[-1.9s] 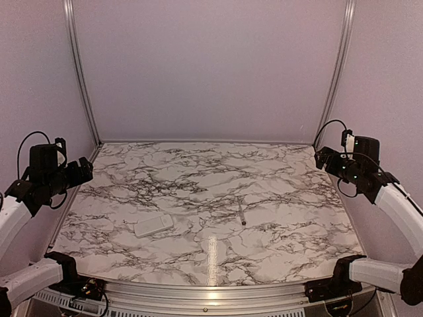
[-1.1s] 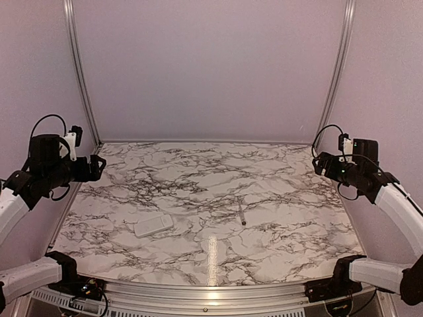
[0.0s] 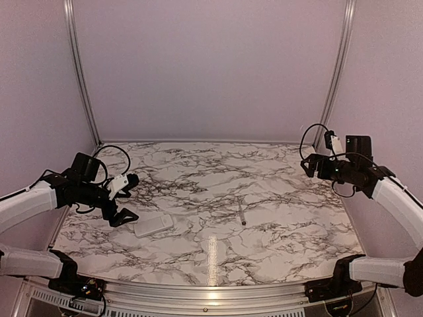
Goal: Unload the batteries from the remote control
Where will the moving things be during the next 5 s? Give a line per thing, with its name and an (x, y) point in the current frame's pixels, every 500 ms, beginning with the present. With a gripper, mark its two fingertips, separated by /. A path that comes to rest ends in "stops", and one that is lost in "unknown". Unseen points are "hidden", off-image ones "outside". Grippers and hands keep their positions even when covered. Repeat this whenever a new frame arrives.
white remote control: (153, 225) (153, 225) (153, 225) (153, 225) (153, 225) (155, 223) (164, 222) (186, 209) (208, 204) (214, 205) (216, 203)
white battery cover: (167, 221) (167, 221) (167, 221) (167, 221) (167, 221) (168, 219) (177, 218) (201, 205) (224, 200) (230, 201) (231, 200)
robot's left gripper: (130, 195)/(137, 218) (141, 207)/(147, 227) (143, 213)/(149, 232) (144, 218)/(149, 236) (147, 219)/(150, 235) (149, 218)/(152, 232) (156, 219)/(159, 233) (179, 203)/(182, 219) (201, 200)/(203, 218) (207, 200)/(210, 217) (207, 198)/(210, 215)
robot's right gripper: (301, 163)/(321, 166) (295, 167)/(315, 169) (296, 170)/(316, 173) (297, 171)/(317, 174) (297, 172)/(317, 174) (294, 174)/(314, 177) (276, 183)/(293, 185) (257, 182)/(268, 190) (230, 193)/(239, 202) (220, 191)/(227, 199) (221, 197)/(225, 203)

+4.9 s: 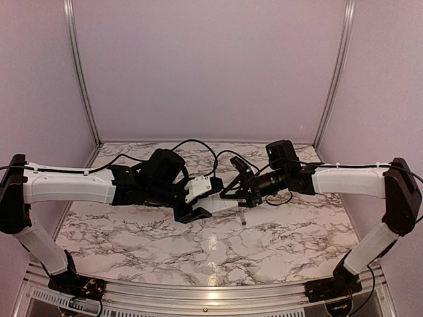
white remote control: (215, 203) (216, 203) (217, 203) (213, 186) (210, 174) (208, 160) (206, 154) (204, 153) (204, 153) (205, 155) (203, 159)
white battery cover: (231, 200) (232, 199) (233, 199) (230, 180) (228, 169) (227, 157) (226, 151) (225, 151) (225, 151) (225, 154) (223, 158)
robot's left gripper: (207, 198)/(210, 216) (208, 198)/(212, 215) (208, 193)/(214, 219) (184, 165)/(199, 195) (155, 153)/(170, 153) (175, 155)/(177, 145) (187, 156)/(187, 146) (193, 155)/(191, 146) (193, 154)/(193, 151) (194, 157)/(193, 154) (192, 158)/(191, 155)
robot's right gripper: (221, 196)/(225, 203) (221, 199)/(224, 203) (222, 201)/(223, 203) (219, 185)/(220, 187) (217, 172)/(218, 173) (215, 155)/(216, 157) (215, 149)/(215, 151) (213, 151)/(213, 153) (213, 150)/(213, 153) (212, 148)/(213, 158) (212, 149)/(221, 162)

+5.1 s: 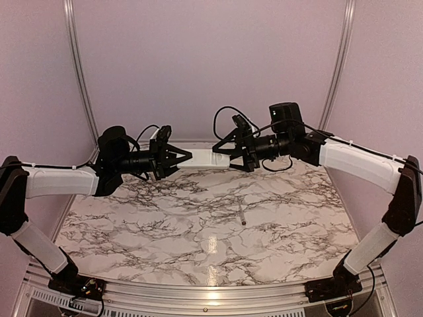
robot's right gripper: (213, 150)/(222, 163) (218, 145)/(230, 156) (222, 151)/(234, 160) (219, 156)/(230, 164) (219, 155)/(230, 162) (213, 158)/(224, 165) (215, 159)/(224, 164) (218, 160)/(223, 163) (218, 160)/(223, 163) (219, 160)/(224, 163) (220, 157)/(224, 159)

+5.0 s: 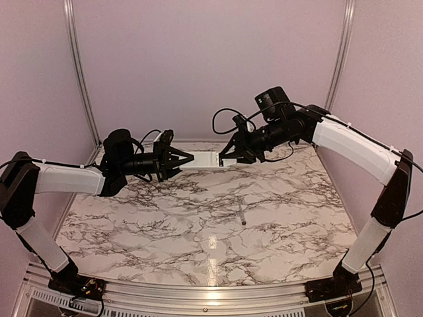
white remote control: (204, 160) (203, 159) (198, 162) (194, 166) (189, 181) (182, 214) (183, 221) (181, 222) (177, 221) stops
white battery cover: (229, 160) (231, 159) (230, 186) (244, 208) (262, 217) stops
robot's left gripper: (193, 162)/(193, 159) (192, 161)/(192, 158) (187, 165)/(187, 161) (184, 165)/(184, 161) (179, 178)/(180, 175) (173, 209)/(175, 206) (175, 217)/(176, 215) (169, 221)/(174, 217) (159, 221)/(168, 216) (143, 209)/(163, 203) (110, 178)/(135, 173)
robot's right gripper: (220, 157)/(224, 159) (223, 154)/(226, 157) (228, 153)/(231, 157) (230, 156)/(231, 158) (228, 158)/(234, 163) (232, 182)/(247, 186) (232, 194)/(249, 196) (232, 195)/(249, 196) (234, 201)/(252, 202) (234, 203)/(257, 202) (236, 217)/(258, 211)

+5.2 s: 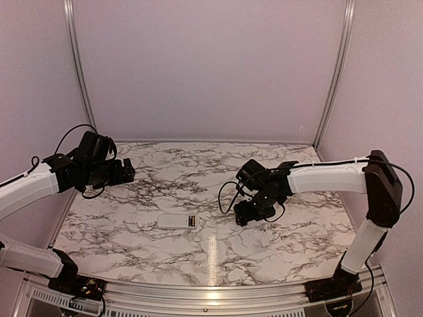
thin clear-handled screwdriver: (242, 211) (242, 211) (242, 211) (242, 211) (238, 207) (221, 181) (204, 152) (193, 139) (188, 141) stops
robot's left gripper: (109, 177)/(134, 172) (107, 173)/(131, 167) (108, 175)/(130, 168) (109, 174)/(131, 167) (119, 173)/(139, 167) (134, 168)/(149, 160) (154, 139)/(160, 127) (171, 134)/(174, 123) (182, 134)/(183, 126) (185, 131)/(185, 130) (184, 133)/(185, 132)
robot's right gripper: (238, 222)/(256, 216) (238, 222)/(250, 218) (240, 222)/(248, 220) (243, 221)/(246, 220) (240, 221)/(243, 220) (226, 192)/(228, 191) (211, 166)/(212, 165) (202, 156)/(203, 155) (198, 158)/(199, 158) (196, 156)/(197, 156) (190, 152)/(199, 150)

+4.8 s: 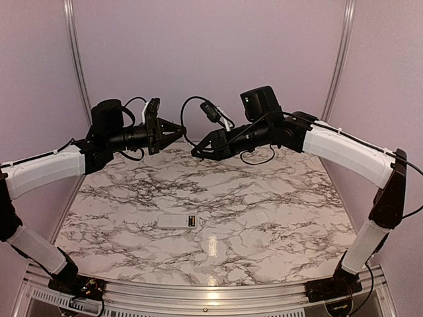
thin clear-handled screwdriver: (187, 140) (185, 141) (176, 131) (172, 130) (169, 129) stops
robot's left gripper: (185, 131)/(185, 130) (182, 133)/(182, 132) (171, 125)/(171, 123) (165, 127)/(165, 125) (161, 126)/(161, 123) stops
robot's right gripper: (192, 154)/(197, 152) (189, 143)/(206, 140) (199, 112)/(217, 109) (191, 114)/(204, 110) (177, 125)/(189, 122) (172, 127)/(182, 124) (172, 133)/(179, 131) (169, 132)/(174, 131) (168, 133)/(171, 133) stops

